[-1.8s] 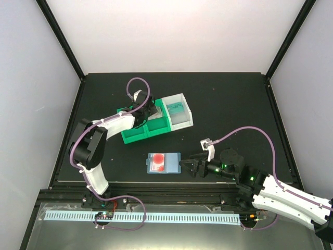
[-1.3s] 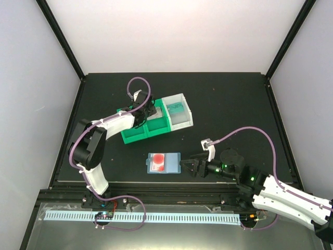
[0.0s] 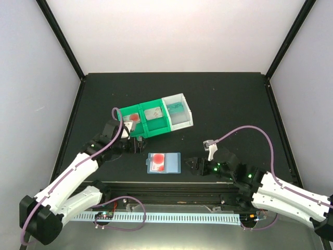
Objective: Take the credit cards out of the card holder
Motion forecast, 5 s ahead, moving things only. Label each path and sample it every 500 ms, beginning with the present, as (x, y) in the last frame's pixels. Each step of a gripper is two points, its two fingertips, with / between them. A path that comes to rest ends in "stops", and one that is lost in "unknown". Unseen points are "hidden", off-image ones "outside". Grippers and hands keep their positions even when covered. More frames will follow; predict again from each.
white card with red circles: (158, 162) (158, 162) (158, 162) (158, 162) (159, 162) (159, 162) (159, 162) (159, 162) (161, 162) (163, 163) (164, 163)
left gripper: (146, 142)/(146, 144) (152, 156)/(152, 158) (154, 158)/(153, 159) (153, 159)/(153, 161) (153, 160)/(153, 161) (155, 156)/(155, 158) (154, 158)/(154, 159) (153, 160)/(153, 162) stops
right gripper: (185, 160)/(185, 162) (180, 162)/(180, 165) (170, 161)/(170, 164) (164, 162)/(165, 164) (163, 162)/(163, 164) (163, 162)/(163, 164) (162, 161)/(162, 162) (163, 160)/(163, 162) (165, 160)/(165, 162) (167, 160)/(167, 162) (167, 161)/(167, 163)

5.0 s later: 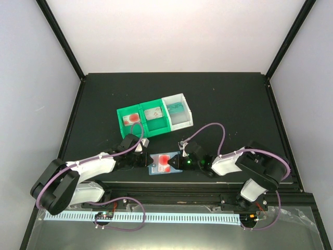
white card with red circles: (164, 163) (163, 163) (163, 164) (163, 164) (165, 163) (169, 158) (173, 151) (173, 148) (171, 150) (171, 159) (171, 169)
left gripper: (153, 160)/(153, 162) (153, 160)/(153, 162) (154, 159)/(154, 161) (158, 162)/(158, 164) (159, 162)/(159, 163) (161, 158)/(160, 160) (162, 152)/(162, 155) (165, 152)/(165, 154) (165, 153)/(165, 155) (164, 161)/(164, 163) (163, 170)/(163, 171)
right gripper: (168, 161)/(168, 163) (166, 161)/(166, 162) (167, 160)/(167, 162) (166, 160)/(166, 162) (169, 160)/(169, 161) (174, 155)/(174, 157) (178, 149)/(178, 151) (179, 147)/(179, 149) (178, 148)/(178, 150) (182, 150)/(180, 154) (187, 153)/(183, 159)

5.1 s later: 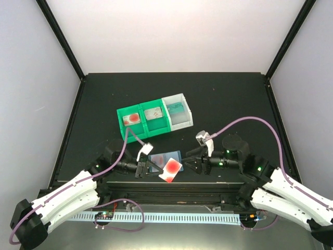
white card with red circles: (171, 170) (170, 172) (170, 167) (170, 155) (170, 144) (168, 143) (167, 144) (159, 138) (146, 127) (133, 120) (131, 118)
left gripper: (163, 171)/(163, 172) (163, 172)/(162, 174) (159, 165)/(159, 167) (158, 157)/(158, 159) (159, 151)/(159, 153) (159, 148)/(159, 150) (159, 149)/(159, 151) (152, 143)/(152, 145) (140, 132)/(140, 134) (130, 123)/(130, 124) (129, 120)/(128, 122)
right gripper: (186, 154)/(182, 160) (176, 162)/(174, 169) (176, 160)/(175, 163) (176, 151)/(176, 152) (176, 142)/(176, 143) (175, 141)/(175, 142) (177, 140)/(177, 143) (181, 144)/(180, 147) (185, 152)/(184, 154) (187, 154)/(186, 157) (187, 154)/(186, 157)

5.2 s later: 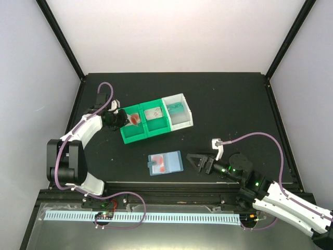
left gripper: (130, 121)/(129, 122) (130, 118)/(130, 120) (131, 117)/(130, 118) (129, 112)/(128, 116) (130, 112)/(129, 116) (129, 112)/(129, 117) (131, 110)/(130, 114) (133, 111)/(132, 115) (135, 117)/(135, 120) (139, 123)/(139, 126) (144, 141)/(144, 144)
right gripper: (188, 154)/(187, 157) (187, 153)/(186, 156) (187, 153)/(186, 155) (189, 152)/(188, 155) (190, 151)/(189, 155) (190, 151)/(189, 154) (191, 150)/(190, 153) (191, 150)/(190, 153) (190, 152)/(189, 155) (188, 156)/(188, 159) (177, 160)/(177, 163)

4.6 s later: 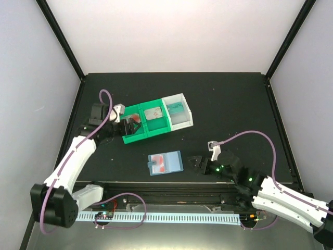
left gripper: (140, 124)/(140, 127) (145, 144)/(145, 147) (146, 149)/(146, 151) (151, 151)/(151, 153) (158, 152)/(158, 154) (162, 154)/(162, 156) (166, 154)/(166, 156) (170, 155)/(169, 157) (177, 154)/(176, 156) (179, 155)/(179, 157) (172, 154)/(171, 156)
right gripper: (187, 157)/(187, 159) (176, 161)/(176, 163) (162, 160)/(162, 161) (163, 162)/(163, 164) (166, 165)/(166, 167) (166, 167)/(166, 168) (165, 167)/(165, 169) (167, 167)/(167, 168) (171, 166)/(171, 167) (176, 163)/(176, 164) (175, 164)/(175, 165)

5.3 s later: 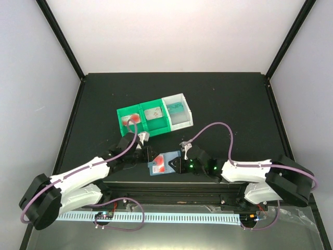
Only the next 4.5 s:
white card with red circles: (158, 164) (158, 164) (158, 164) (158, 164) (159, 164) (161, 163) (166, 161) (172, 158) (176, 160) (174, 172)
left gripper: (159, 153)/(158, 155) (152, 158)/(152, 160) (152, 161)/(152, 162) (152, 161)/(152, 163) (153, 161)/(152, 163) (153, 161)/(152, 163) (153, 161)/(152, 163) (153, 161)/(153, 162) (155, 152)/(154, 154) (157, 156)/(158, 161)
right gripper: (169, 162)/(169, 164) (160, 161)/(160, 163) (160, 162)/(160, 164) (160, 162)/(161, 164) (162, 162)/(162, 163) (165, 162)/(165, 163) (168, 160)/(168, 161) (175, 156)/(175, 158) (180, 159)/(180, 161) (179, 169)/(179, 170)

